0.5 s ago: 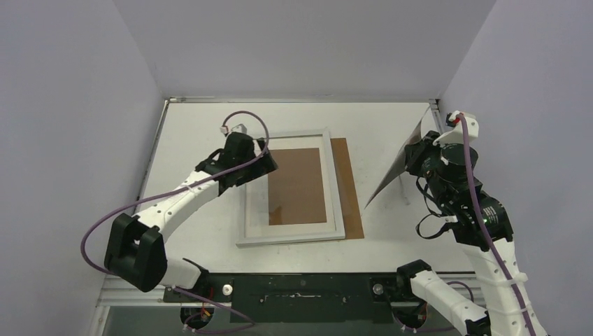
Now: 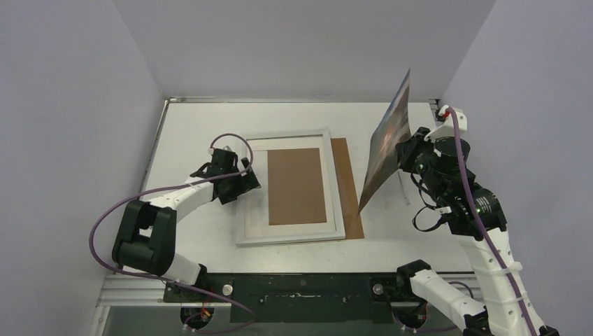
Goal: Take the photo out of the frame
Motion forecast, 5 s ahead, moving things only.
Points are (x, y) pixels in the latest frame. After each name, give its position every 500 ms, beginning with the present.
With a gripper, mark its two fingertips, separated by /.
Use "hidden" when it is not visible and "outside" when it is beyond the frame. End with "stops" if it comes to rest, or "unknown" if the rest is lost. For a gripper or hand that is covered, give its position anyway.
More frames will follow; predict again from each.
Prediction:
sunset landscape photo: (386, 145) (386, 143) (386, 142) (385, 140) (333, 145) (325, 121) (317, 132) (296, 136) (291, 186) (294, 195) (295, 195)
white picture frame: (288, 186) (294, 184) (300, 183) (307, 182) (307, 182) (307, 182) (312, 182) stops
robot's left gripper: (237, 197)/(259, 185) (251, 191)/(271, 181) (254, 190)/(275, 182) (250, 190)/(271, 182) (245, 195)/(266, 186) (252, 199)/(269, 191) (260, 202)/(279, 194) (238, 193)/(258, 182) (231, 197)/(252, 186) (231, 200)/(252, 188) (241, 197)/(256, 188)
robot's right gripper: (398, 144)/(400, 145) (395, 142)/(397, 142) (403, 134)/(405, 135) (391, 123)/(393, 124) (351, 115)/(352, 115) (342, 110)/(344, 111) (334, 105)/(335, 105) (306, 109)/(308, 109) (333, 165)/(336, 165) (347, 191)/(350, 192) (350, 191)/(351, 191)

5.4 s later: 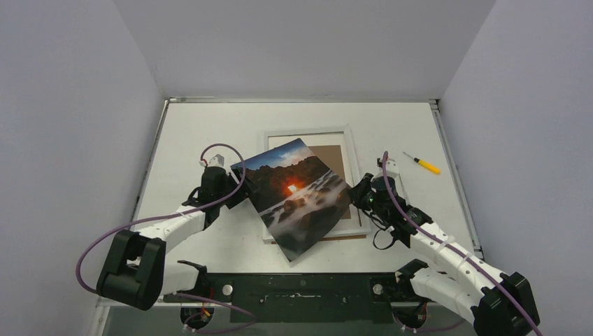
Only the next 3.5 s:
robot's left gripper: (245, 194)/(257, 186) (241, 193)/(256, 183) (223, 188)/(244, 179) (209, 186)/(233, 180) (192, 183)/(219, 176) (181, 183)/(209, 176) (188, 181)/(214, 176) (192, 170)/(218, 166)
robot's right gripper: (349, 191)/(351, 192) (347, 187)/(372, 192) (364, 174)/(392, 177) (386, 163)/(412, 172) (388, 169)/(415, 174) (386, 173)/(412, 177) stops

